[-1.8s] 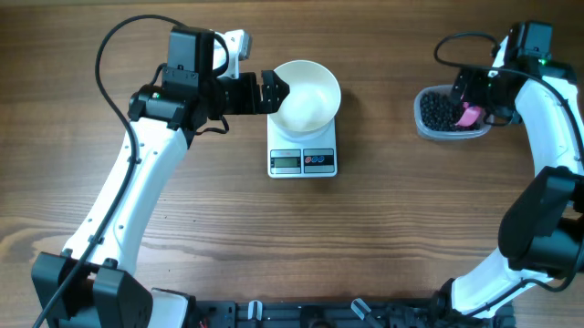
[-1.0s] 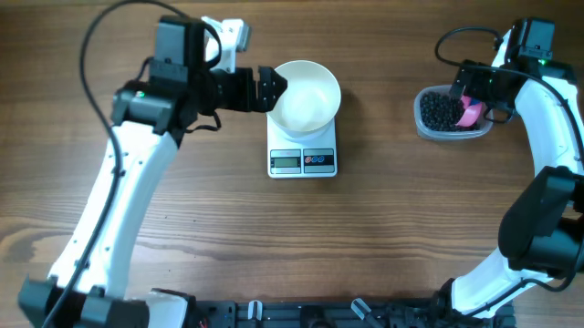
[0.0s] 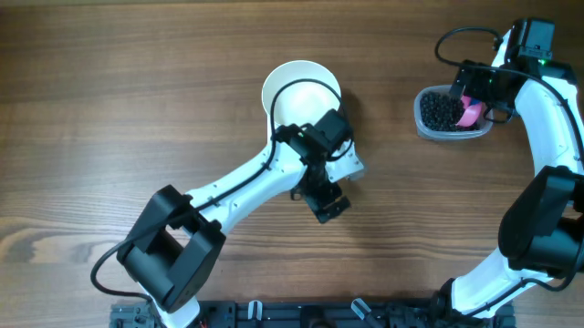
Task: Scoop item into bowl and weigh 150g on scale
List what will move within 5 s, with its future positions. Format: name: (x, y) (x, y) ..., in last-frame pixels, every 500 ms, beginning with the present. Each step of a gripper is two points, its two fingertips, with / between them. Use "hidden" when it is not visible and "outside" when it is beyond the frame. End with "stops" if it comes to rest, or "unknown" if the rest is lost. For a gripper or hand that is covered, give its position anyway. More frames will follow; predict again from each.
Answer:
robot's left gripper: (314, 178)/(337, 212) (307, 167)/(330, 200) (307, 161)/(329, 194) (307, 160)/(329, 193) (307, 159)/(329, 192) (307, 159)/(329, 193) (307, 159)/(329, 192) (304, 152)/(328, 184) (305, 161)/(329, 194) (316, 145)/(346, 182) (143, 40)/(194, 38)

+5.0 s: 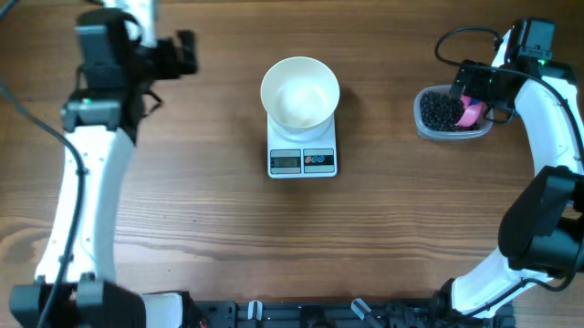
robot's left gripper: (143, 40)/(194, 38) (125, 105)/(164, 87) (129, 117)/(167, 100) (133, 121)/(171, 105) (160, 128)/(198, 116) (213, 70)/(256, 61) (291, 75)/(292, 75) (301, 118)/(303, 118) (305, 126)/(307, 126) (273, 101)/(278, 101) (270, 111)/(276, 112)

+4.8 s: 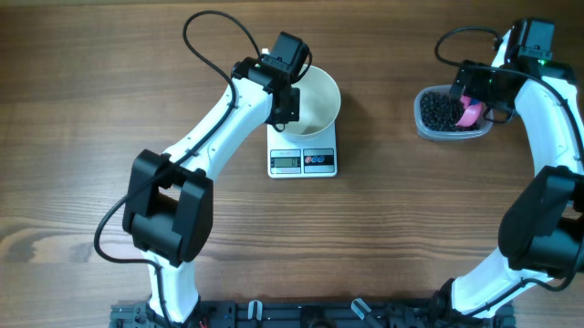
robot's left gripper: (271, 111)/(276, 111) (278, 98)/(284, 98) (213, 56)/(240, 49) (184, 103)/(225, 107) (186, 108)/(218, 131) (222, 125)/(230, 163) (233, 129)/(233, 170) (249, 132)/(243, 175) (254, 137)/(245, 179) (252, 127)/(246, 169) (252, 127)/(246, 170)

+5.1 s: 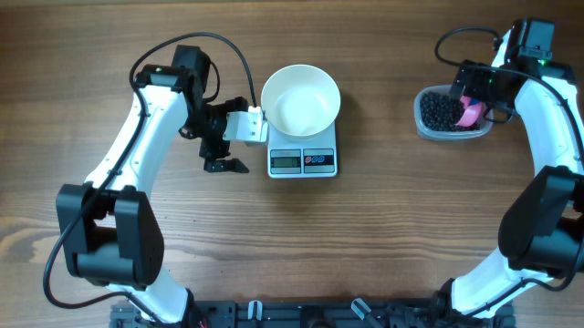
robot's right gripper: (457, 84)/(499, 99) (457, 84)/(499, 99) (459, 76)/(502, 90) (461, 68)/(503, 82) (462, 82)/(498, 91) (460, 82)/(500, 94) (464, 84)/(494, 94) (470, 85)/(488, 92) (471, 93)/(482, 97) (470, 97)/(479, 101) (474, 98)/(476, 98)

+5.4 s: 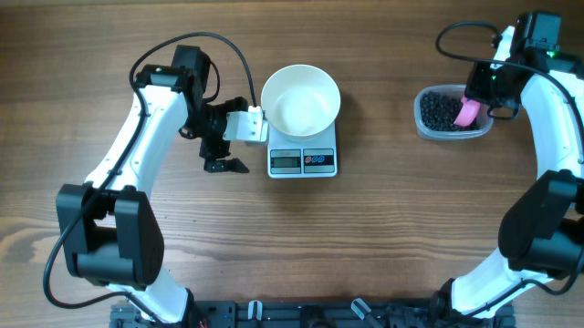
pink scoop with blue handle: (469, 109) (467, 110) (461, 110) (460, 109) (462, 110) (459, 110) (457, 109) (457, 108) (463, 107) (470, 106) (466, 103)
robot's right gripper: (474, 90)/(476, 91) (465, 101)/(467, 101) (459, 103)/(461, 104) (454, 102)/(456, 102) (465, 113)/(466, 114) (463, 103)/(464, 103) (461, 103)/(463, 104) (460, 104)/(461, 105) (480, 106)/(481, 107) (503, 115)/(504, 115) (499, 107)/(500, 108)

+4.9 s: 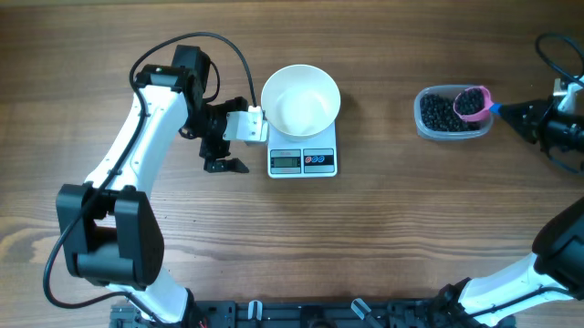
pink scoop with blue handle: (476, 105) (424, 94) (372, 82) (328, 77) (309, 78) (309, 73) (307, 76) (365, 84) (466, 92) (460, 111) (448, 106)
robot's right gripper: (500, 110)/(501, 110) (493, 96)/(493, 97) (416, 75)/(417, 76) (347, 82)/(347, 82) (338, 74)/(339, 73) (325, 81)/(326, 80) (319, 87)/(319, 86) (327, 67)/(328, 66) (477, 92)/(478, 92) (458, 125)/(459, 125) (444, 111)/(445, 111)

